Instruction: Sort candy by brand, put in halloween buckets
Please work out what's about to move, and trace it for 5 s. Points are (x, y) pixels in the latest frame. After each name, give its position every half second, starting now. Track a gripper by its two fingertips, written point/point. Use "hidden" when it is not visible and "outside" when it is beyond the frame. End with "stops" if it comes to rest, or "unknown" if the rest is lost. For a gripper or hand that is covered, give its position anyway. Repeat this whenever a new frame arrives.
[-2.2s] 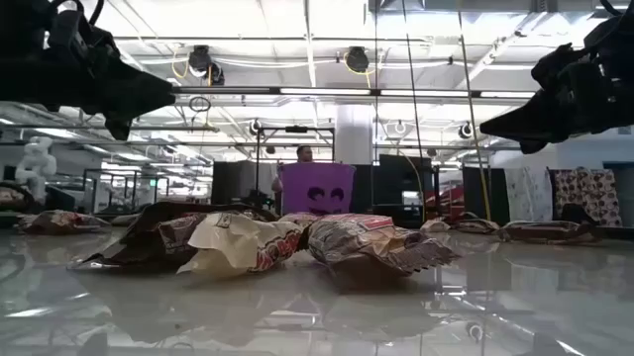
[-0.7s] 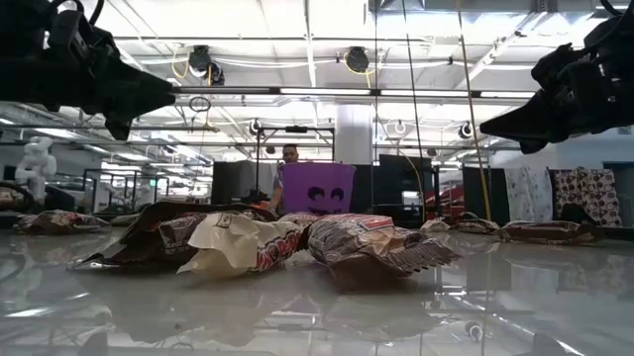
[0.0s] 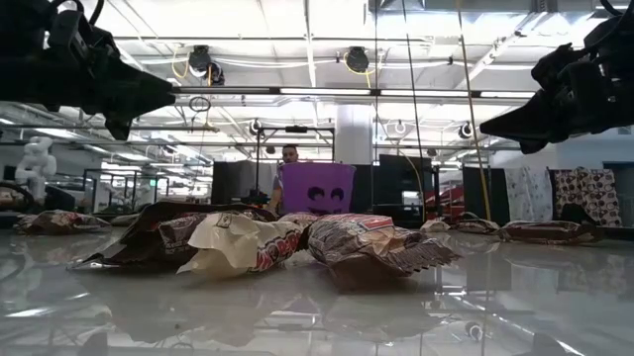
robot's left gripper: (174, 101)/(170, 90) (174, 101)/(170, 90) (174, 101)/(170, 90) (174, 101)/(170, 90) (174, 100)/(170, 90) (176, 97)/(173, 86) (175, 72)/(169, 60) (213, 66)/(210, 56) (240, 63)/(229, 52) (259, 112)/(256, 107) (241, 125)/(237, 124)
robot's right gripper: (480, 129)/(480, 130) (481, 129)/(480, 130) (480, 129)/(480, 130) (480, 128)/(480, 128) (477, 103)/(477, 103) (477, 102)/(476, 102) (474, 80)/(474, 81) (444, 73)/(444, 73) (450, 107)/(447, 114) (441, 148)/(429, 154) (397, 204)/(387, 199)

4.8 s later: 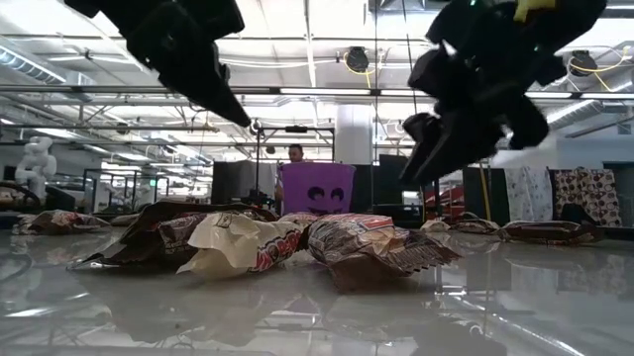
small brown wrapped candy: hidden hidden hidden (361, 194) (336, 150) (317, 142) (323, 151) hidden hidden hidden hidden
robot's left gripper: (248, 125)/(244, 122) (244, 117)/(240, 113) (238, 121)/(231, 118) (242, 111)/(241, 106) (243, 128)/(241, 124) (211, 81)/(211, 71) (194, 95)/(194, 81) (204, 92)/(204, 85) (211, 91)/(206, 87) (218, 89)/(214, 82) (228, 98)/(223, 92)
robot's right gripper: (413, 186)/(400, 185) (385, 220)/(377, 215) (377, 242)/(372, 236) (375, 212)/(375, 212) (333, 119)/(333, 119) (332, 149)/(332, 149) (335, 154)/(339, 153) (328, 132)/(335, 131) (349, 130)/(343, 140) (334, 121)/(310, 120) (287, 180)/(262, 169)

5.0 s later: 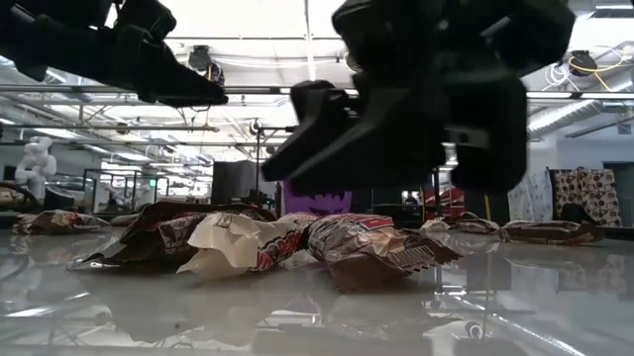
dark brown candy bar: (174, 235) (166, 235) (179, 240) (196, 223) (193, 220) (180, 233) (179, 234) (180, 234) (186, 232) (248, 163) (297, 131)
cream and red wrapped candy: (243, 244) (232, 237) (258, 243) (274, 247) stops
robot's left gripper: (228, 98)/(223, 92) (228, 100)/(223, 92) (228, 100)/(223, 93) (228, 100)/(223, 93) (228, 100)/(223, 93) (228, 100)/(223, 93) (227, 100)/(223, 93) (221, 120)/(208, 113) (224, 134)/(209, 126) stops
robot's right gripper: (287, 180)/(262, 169) (273, 218)/(246, 209) (256, 221)/(245, 218) (246, 199)/(246, 199) (262, 183)/(261, 183) (254, 173)/(245, 174) (241, 203)/(233, 209) (252, 248)/(246, 247) (255, 233)/(255, 233) (288, 119)/(288, 119) (312, 117)/(312, 117)

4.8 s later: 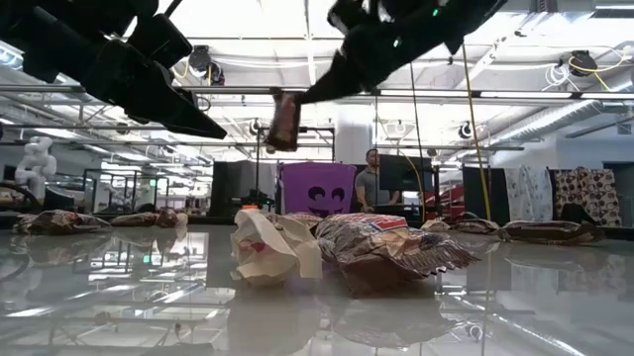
dark brown candy bar: (284, 121) (316, 147) hidden hidden hidden hidden hidden hidden hidden hidden hidden
robot's left gripper: (225, 134)/(211, 127) (225, 134)/(211, 127) (227, 131)/(213, 124) (228, 130)/(214, 122) (227, 130)/(214, 121) (232, 121)/(217, 115) (238, 105)/(226, 92) (237, 107)/(224, 95) (239, 103)/(225, 92) stops
robot's right gripper: (301, 104)/(301, 104) (331, 132)/(331, 132) (334, 142)/(334, 142) (331, 133)/(337, 134) (394, 68)/(386, 86) outside/(606, 137) outside outside outside outside outside

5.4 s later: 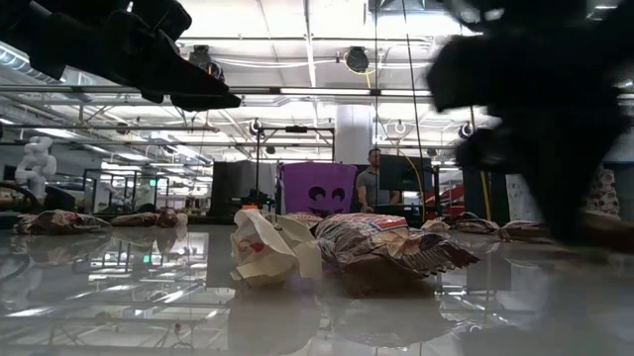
brown wrapped candy bar: (602, 231) (362, 148) (330, 147) hidden hidden hidden hidden hidden hidden hidden hidden
brown wrapped candy bar: (475, 226) (475, 226) (475, 226) (475, 226) (475, 226) (475, 226) (475, 226) (475, 226) (475, 226) (422, 178) (368, 131)
robot's right gripper: (545, 232)/(545, 232) (311, 118)/(311, 118) (314, 133)/(314, 133) (307, 139)/(310, 140) (379, 150)/(387, 150) (455, 204)/(464, 201) (497, 228)/(506, 225) (494, 242)/(502, 239) (498, 239)/(498, 239) (468, 178)/(468, 178) (370, 143)/(370, 143)

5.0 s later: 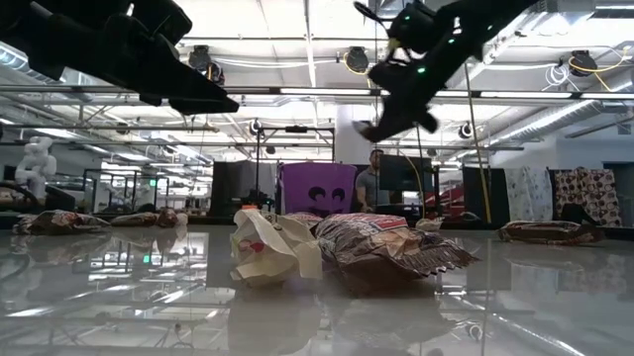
brown wrapped candy bar: (368, 131) (333, 147) hidden hidden hidden hidden hidden hidden hidden hidden hidden
reddish brown wrapped candy: (166, 218) (166, 218) (166, 218) (166, 218) (166, 218) (166, 218) (166, 218) (166, 218) (166, 218) (183, 204) (204, 187)
robot's left gripper: (238, 106)/(224, 95) (227, 124)/(235, 120) (217, 140)/(228, 138) (218, 139)/(228, 138) (219, 140)/(228, 138) (193, 140)/(204, 140) (164, 180)/(184, 184) (160, 210)/(181, 219) (162, 216)/(173, 223) (167, 219)/(168, 220) (214, 175)/(215, 175)
robot's right gripper: (370, 143)/(370, 143) (326, 154)/(326, 154) (326, 162)/(326, 163) (328, 154)/(333, 156) (368, 123)/(369, 126) (385, 138)/(382, 141) (349, 147)/(342, 147) (346, 145)/(339, 145) (346, 145)/(339, 145) (346, 145)/(339, 145) (341, 139)/(335, 139)

